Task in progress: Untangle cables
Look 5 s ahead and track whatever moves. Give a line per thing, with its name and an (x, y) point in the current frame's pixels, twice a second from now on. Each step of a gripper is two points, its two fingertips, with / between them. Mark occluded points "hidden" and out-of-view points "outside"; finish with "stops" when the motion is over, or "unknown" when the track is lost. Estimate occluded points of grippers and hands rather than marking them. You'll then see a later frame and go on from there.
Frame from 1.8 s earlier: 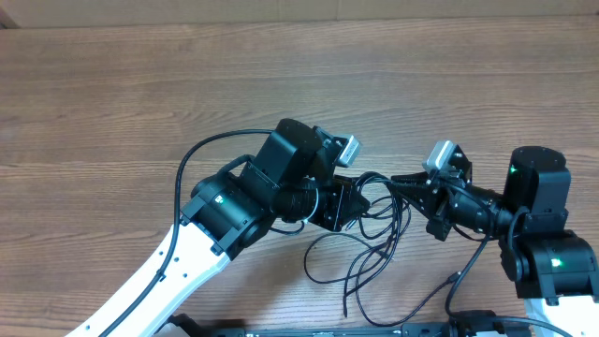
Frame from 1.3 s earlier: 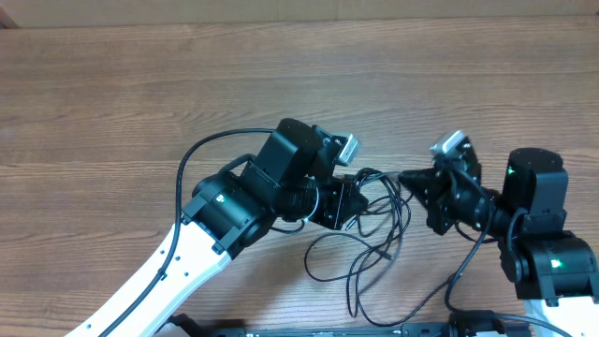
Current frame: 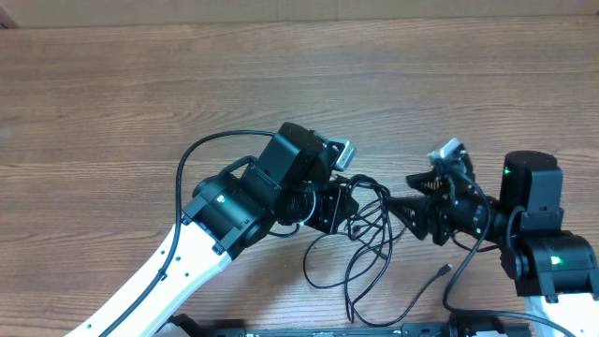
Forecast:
black cable with small plugs: (358, 237) (360, 236) (358, 233) (355, 233) (360, 232) (362, 231) (362, 230) (361, 229) (360, 226) (355, 207) (330, 148)
black cable with silver plugs: (377, 252) (379, 251) (378, 249) (375, 249) (378, 248) (380, 248) (381, 247) (381, 246) (387, 246) (384, 226) (338, 153)
black cable with large USB plug: (363, 242) (364, 240) (362, 237) (360, 237) (364, 236) (366, 236) (367, 235) (365, 235) (359, 233) (347, 212) (316, 148)
robot's left gripper: (355, 208)/(356, 208) (364, 208)/(365, 208) (357, 203)/(358, 203) (347, 199)/(348, 199) (361, 201)/(362, 201) (365, 203)/(365, 203) (360, 200)/(360, 200) (360, 201)/(360, 201) (363, 197)/(363, 197) (357, 172)/(357, 172) (299, 79)/(300, 79)
robot's right gripper: (388, 198)/(408, 180) (387, 198)/(390, 193) (400, 187)/(400, 187) (412, 184)/(428, 179) (385, 209)/(403, 187) (393, 199)/(393, 199) (423, 187)/(423, 187) (407, 189)/(443, 185) (379, 208)/(410, 187) (378, 216)/(407, 189) (392, 199)/(431, 188)

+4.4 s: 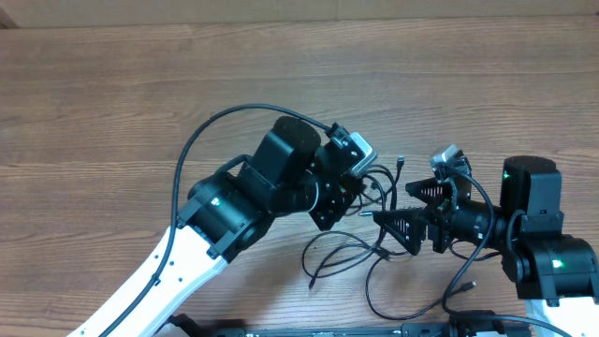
black cable with small plugs: (360, 223) (331, 142) (326, 171) (320, 200) stops
black cable with silver plugs: (395, 245) (339, 150) (334, 168) (329, 185) stops
black cable with large USB plug: (354, 230) (318, 140) (309, 177) (299, 213) stops
robot's left gripper: (363, 187)/(363, 187) (302, 81)/(302, 81) (283, 106)/(308, 121) (235, 128)/(293, 144) (194, 139)/(250, 140) stops
robot's right gripper: (377, 216)/(405, 189) (391, 199)/(430, 188) (393, 198)/(432, 188) (393, 201)/(432, 191) (385, 200)/(420, 196) (365, 188)/(395, 187) (325, 193)/(355, 186) (320, 196)/(351, 191) (319, 190)/(348, 184) (305, 198)/(334, 190) (310, 204)/(324, 201)

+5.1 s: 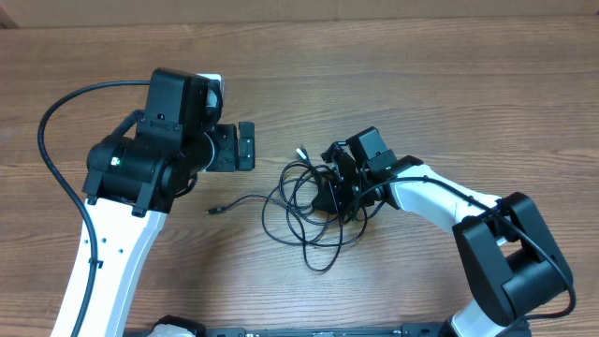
black cable with small plugs: (317, 201) (327, 194) (350, 174) (403, 126) (504, 126) (566, 180) (588, 239) (579, 217) (579, 220) stops
black cable with silver plugs: (330, 187) (337, 187) (355, 186) (367, 194) (371, 200) stops
black cable with large USB plug: (299, 215) (303, 215) (313, 213) (324, 217) (329, 220) stops
robot's right gripper: (316, 204)/(317, 204) (312, 185)/(312, 185) (356, 123)/(356, 123) (444, 63)/(445, 63) outside outside outside outside outside outside (593, 114)/outside

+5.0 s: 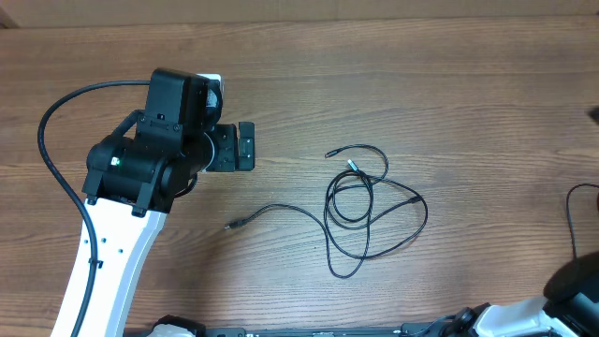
black cable with silver plugs: (371, 200) (371, 200) (371, 200) (365, 199) (352, 196) (338, 193) (348, 173) (373, 77) (449, 78) (525, 98) (563, 157)
black cable with large USB plug: (329, 220) (329, 220) (329, 220) (324, 219) (309, 217) (295, 214) (308, 213) (323, 214) stops
robot's right gripper: (593, 114)/outside (461, 161)/(497, 190) (405, 198)/(442, 219) (379, 210)/(416, 229) (353, 222)/(388, 236) (360, 230)/(360, 230) (350, 165)/(350, 165) (401, 33)/(401, 33) outside outside outside

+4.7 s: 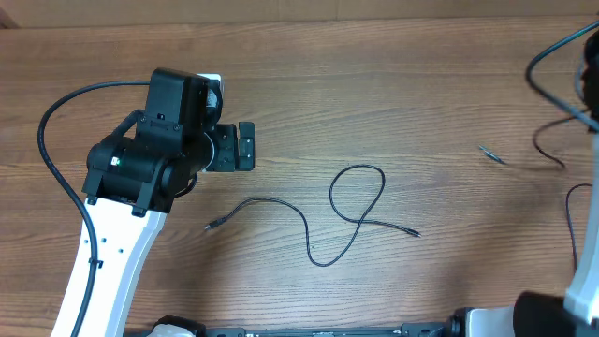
black cable with small plugs: (577, 223) (577, 223) (578, 227) (578, 227) (580, 230) (580, 236) stops
black cable with silver plugs: (554, 136) (569, 170) (588, 141) (593, 147) (592, 172) (590, 191) stops
robot's right gripper: outside outside outside outside outside outside (539, 90)/(576, 126) (450, 113)/(493, 138) (395, 151)/(443, 166) (346, 190)/(392, 200) (339, 207)/(382, 217)

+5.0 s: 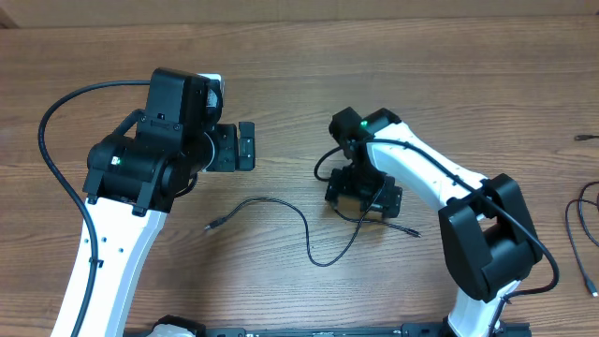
black cable with large USB plug: (323, 214) (323, 214) (323, 214) (317, 208) (314, 190) (319, 181) (327, 180) (332, 179) stops
robot's right gripper: (339, 207)/(382, 217) (339, 217)/(377, 228) (344, 220)/(365, 227) (349, 217)/(349, 217) (348, 194)/(348, 194) (367, 93)/(367, 93) (377, 98)/(424, 117) (364, 139)/(410, 153) (350, 155)/(391, 165) (352, 156)/(390, 166) (363, 164)/(388, 171)

